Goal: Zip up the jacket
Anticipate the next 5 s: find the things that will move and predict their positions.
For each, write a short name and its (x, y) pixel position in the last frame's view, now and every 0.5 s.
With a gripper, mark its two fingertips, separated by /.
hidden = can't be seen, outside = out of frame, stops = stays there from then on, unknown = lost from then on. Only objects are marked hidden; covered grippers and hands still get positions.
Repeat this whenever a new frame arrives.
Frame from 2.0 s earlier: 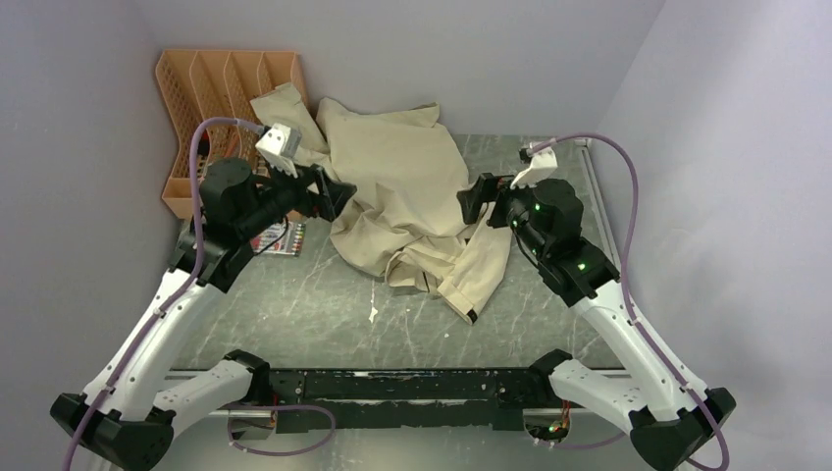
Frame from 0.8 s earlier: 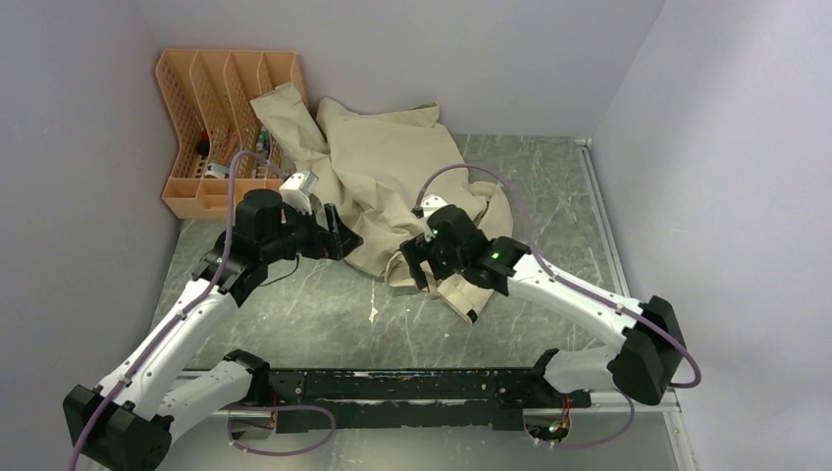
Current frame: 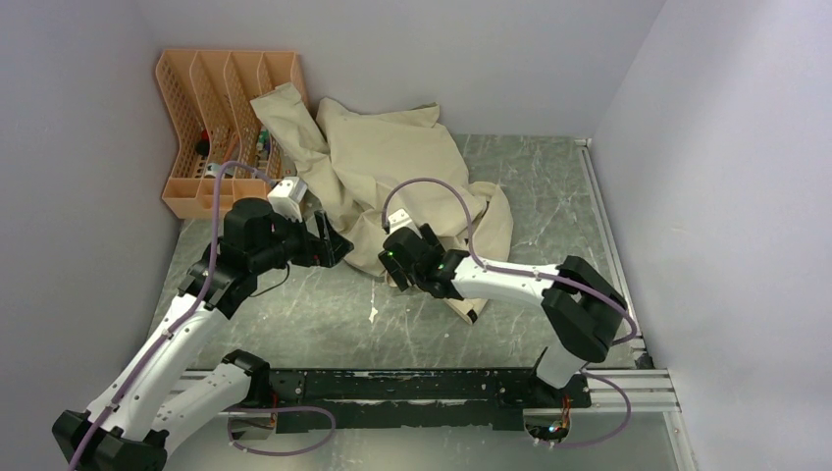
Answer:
robot's left gripper: (321, 240)/(351, 243) (323, 241)/(353, 244) (349, 255)/(373, 259) (371, 259)/(399, 265) (354, 211)/(389, 221) (343, 198)/(379, 216) (357, 209)/(387, 233) (365, 217)/(366, 218) (317, 220)/(319, 220) (306, 234)/(308, 234) (309, 242)/(311, 242)
robot's right gripper: (403, 271)/(429, 253) (413, 248)/(413, 248) (404, 221)/(404, 221) (410, 201)/(410, 201) (417, 178)/(417, 177) (420, 181)/(421, 181) (421, 188)/(422, 188) (416, 206)/(416, 206) (418, 245)/(438, 232) (424, 269)/(444, 245) (417, 268)/(430, 240)

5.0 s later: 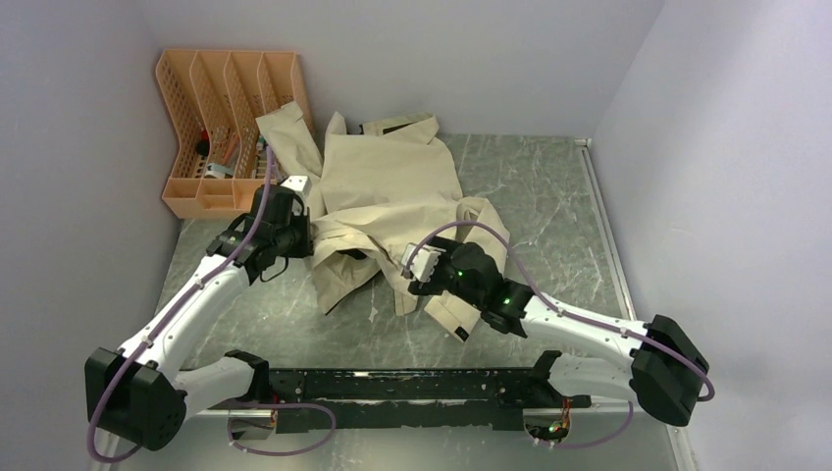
beige jacket: (387, 208) (387, 208) (387, 208) (384, 205) (378, 195) (377, 179) (394, 204) (405, 225) stops
robot's left gripper: (309, 242)/(311, 242) (308, 242)/(310, 242) (310, 243)/(311, 243) (316, 227)/(317, 227) (318, 148)/(320, 149) (279, 88)/(281, 90) (296, 98)/(298, 99) (339, 121)/(341, 121) (317, 100)/(327, 97) (285, 113)/(309, 102) (297, 157)/(319, 148)
robot's right gripper: (418, 268)/(430, 239) (426, 265)/(431, 238) (423, 246)/(425, 240) (424, 213)/(424, 213) (436, 138)/(436, 138) (488, 74)/(488, 73) (503, 80)/(504, 80) (482, 122)/(482, 122) (451, 100)/(451, 100) (442, 117)/(470, 117) (444, 160)/(472, 160)

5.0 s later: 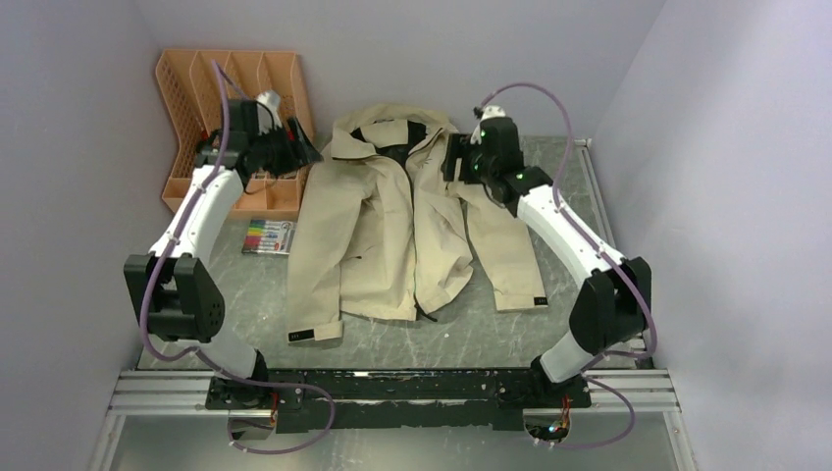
robot's left gripper: (301, 165)/(324, 158) (337, 208)/(360, 208) (352, 246)/(373, 247) (359, 266)/(379, 267) (360, 264)/(380, 265) (370, 267)/(387, 268) (380, 269)/(394, 270) (396, 265)/(405, 264) (405, 267)/(410, 264) (410, 269)/(413, 266) (415, 270)/(415, 270)
robot's right gripper: (442, 167)/(470, 167) (422, 234)/(451, 226) (427, 274)/(456, 266) (419, 290)/(447, 284) (425, 296)/(440, 293) (427, 284)/(428, 284) (422, 263)/(422, 263) (415, 265)/(415, 265) (416, 268)/(416, 268) stops

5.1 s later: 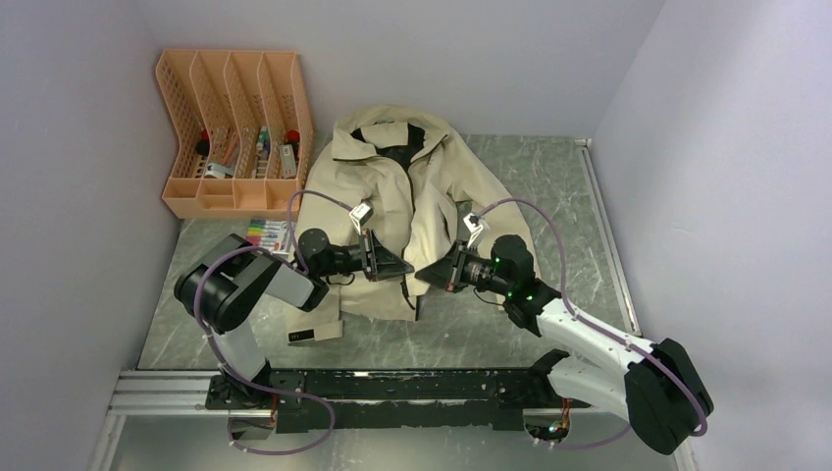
robot's left gripper: (415, 270)/(415, 269) (412, 264)/(412, 264) (414, 266)/(414, 266) (416, 266)/(416, 266) (417, 267)/(417, 267) (412, 265)/(413, 267) (397, 266)/(401, 271) (396, 280)/(400, 283) (401, 275)/(404, 280) (403, 277)/(404, 279) (408, 284)/(408, 285)
robot's right gripper: (416, 274)/(417, 274) (416, 281)/(426, 279) (411, 282)/(421, 279) (406, 286)/(414, 283) (408, 283)/(408, 283) (409, 277)/(409, 277) (408, 265)/(408, 265) (406, 261)/(406, 261) stops

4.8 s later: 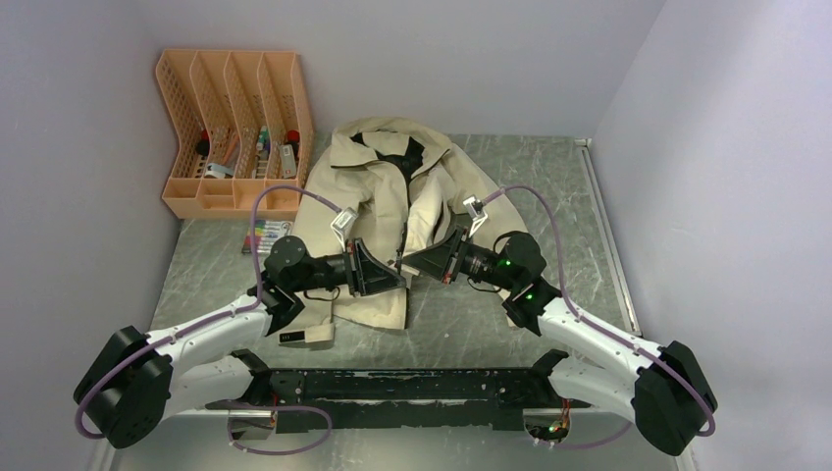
robot's left gripper: (406, 281)/(406, 281) (410, 289)/(410, 289) (408, 288)/(409, 289) (405, 289)/(407, 296) (389, 292)/(403, 297) (381, 308)/(407, 313) (373, 318)/(400, 322) (375, 317)/(403, 322) (375, 317)/(401, 322) (375, 319)/(401, 326) (378, 320)/(388, 323)
robot's right gripper: (403, 258)/(403, 258) (409, 253)/(410, 253) (413, 254)/(413, 254) (420, 244)/(420, 243) (440, 240)/(441, 240) (446, 243)/(446, 243) (447, 244)/(447, 244) (448, 245)/(448, 245) stops

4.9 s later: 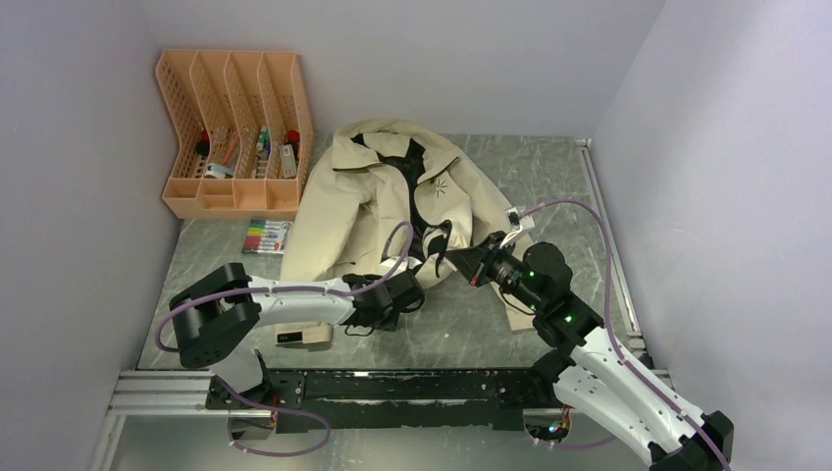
robot's left gripper: (377, 320)/(389, 324) (384, 317)/(386, 318) (361, 293)/(363, 293) (364, 239)/(365, 238) (366, 216)/(368, 216) (374, 231)/(375, 231) (379, 235)/(379, 236) (381, 240)/(382, 241) stops
robot's right gripper: (448, 251)/(448, 251) (450, 251)/(450, 250) (453, 241)/(453, 241) (444, 234)/(445, 234) (419, 243)/(420, 243) (405, 245)/(405, 245) (398, 249)/(398, 249) stops

